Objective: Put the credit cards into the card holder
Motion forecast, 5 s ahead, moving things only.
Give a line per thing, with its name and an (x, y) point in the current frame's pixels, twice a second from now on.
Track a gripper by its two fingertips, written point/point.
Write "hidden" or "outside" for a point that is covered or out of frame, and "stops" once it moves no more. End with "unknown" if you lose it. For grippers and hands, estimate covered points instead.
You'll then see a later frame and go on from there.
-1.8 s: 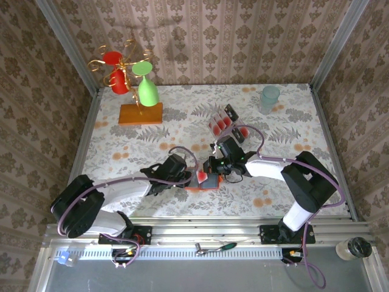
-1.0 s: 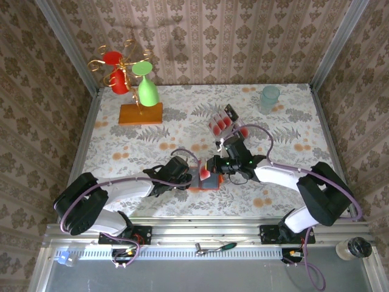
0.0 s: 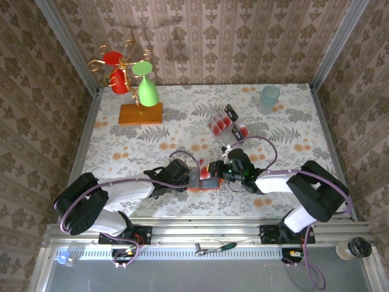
red and white credit card: (205, 169) (204, 170) (204, 171) (204, 172) (204, 173) (204, 175) stops
robot's right gripper: (208, 167)/(208, 167) (207, 168)/(207, 168) (207, 170)/(207, 170) (207, 171)/(208, 171) (207, 171)/(207, 171) (207, 173)/(207, 174) stops

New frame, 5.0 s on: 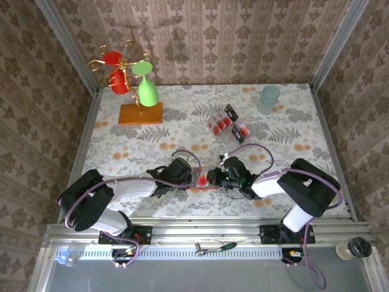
red and white credit card: (204, 177) (204, 176) (203, 176) (202, 177) (201, 177) (200, 177) (198, 177) (196, 177) (194, 177) stops
robot's left gripper: (177, 175)/(187, 178) (176, 175)/(187, 178) (176, 176)/(186, 178) (176, 175)/(187, 178) (176, 175)/(187, 178) (176, 175)/(187, 178) (176, 175)/(187, 177) (170, 177)/(181, 179) stops
robot's right gripper: (207, 175)/(207, 175) (206, 175)/(206, 175) (207, 175)/(207, 175) (205, 176)/(206, 176) (203, 174)/(209, 175) (204, 171)/(207, 171) (196, 173)/(198, 173) (199, 174)/(201, 174) (198, 178)/(200, 178) (194, 178)/(196, 178) (197, 171)/(199, 171)

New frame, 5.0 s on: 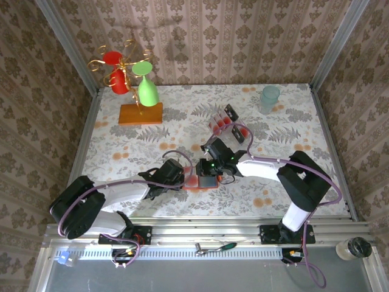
robot's left gripper: (168, 176)/(179, 178) (169, 176)/(179, 178) (168, 176)/(179, 177) (166, 169)/(177, 170) (183, 168)/(194, 170) (186, 170)/(197, 172) (187, 172)/(198, 175) stops
robot's right gripper: (197, 171)/(199, 171) (196, 173)/(198, 173) (194, 172)/(195, 172) (202, 161)/(205, 162) (204, 165)/(206, 165) (208, 172)/(209, 172) (205, 172)/(206, 172) (204, 172)/(206, 172) (205, 171)/(211, 172) (208, 174)/(210, 175) (206, 173)/(207, 173)

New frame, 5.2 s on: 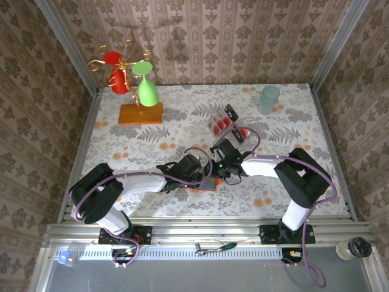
robot's left gripper: (187, 173)/(198, 177) (187, 173)/(197, 177) (187, 173)/(197, 177) (185, 170)/(196, 174) (167, 167)/(179, 169) (163, 169)/(174, 170) (163, 170)/(175, 172) (174, 165)/(186, 168) stops
robot's right gripper: (205, 173)/(207, 173) (203, 168)/(209, 169) (204, 172)/(211, 173) (200, 169)/(207, 170) (186, 171)/(196, 172) (183, 173)/(193, 174) (188, 162)/(198, 163) (212, 169)/(223, 168) (225, 136)/(237, 135) (231, 131)/(238, 130) (233, 131)/(240, 129)

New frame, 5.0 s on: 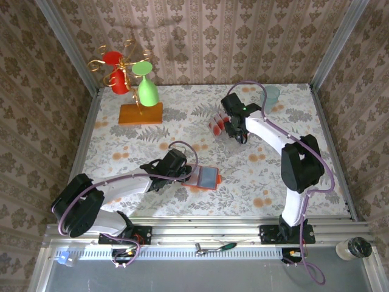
red and white credit card: (191, 175) (191, 175) (191, 175) (191, 175) (191, 175) (193, 176) (195, 177) (198, 179) stops
orange card holder: (201, 177) (201, 177) (201, 177) (201, 177) (201, 177) (202, 177) (204, 178) stops
black credit card: (238, 134) (238, 134) (238, 134) (237, 134) (236, 134) (235, 137) (232, 146) (229, 155) (223, 166) (213, 179) (211, 181)
robot's left gripper: (176, 167)/(187, 169) (176, 166)/(187, 169) (175, 168)/(187, 170) (175, 167)/(187, 170) (175, 167)/(187, 170) (176, 167)/(188, 169) (180, 172)/(192, 175) (187, 177)/(199, 180) (184, 171)/(197, 174) (181, 169)/(194, 172) (181, 170)/(194, 172)
robot's right gripper: (233, 131)/(240, 129) (233, 131)/(240, 129) (234, 130)/(242, 127) (234, 133)/(240, 131) (236, 132)/(237, 132) (232, 126)/(233, 126) (234, 147)/(235, 147) (232, 153)/(232, 153) (227, 162)/(227, 162) (217, 177)/(218, 177) (214, 178)/(215, 178)

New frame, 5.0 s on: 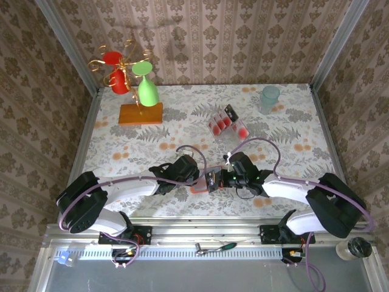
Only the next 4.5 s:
black credit card: (211, 181) (209, 180) (207, 175) (205, 169) (204, 171) (205, 172) (205, 174) stops
robot's left gripper: (181, 170)/(194, 172) (180, 170)/(194, 173) (177, 176)/(191, 180) stops
robot's right gripper: (214, 178)/(215, 178) (210, 177)/(211, 177) (211, 174)/(212, 174) (208, 167)/(208, 167) (208, 168)/(208, 168) (208, 170)/(209, 170) (208, 172)/(209, 172) stops

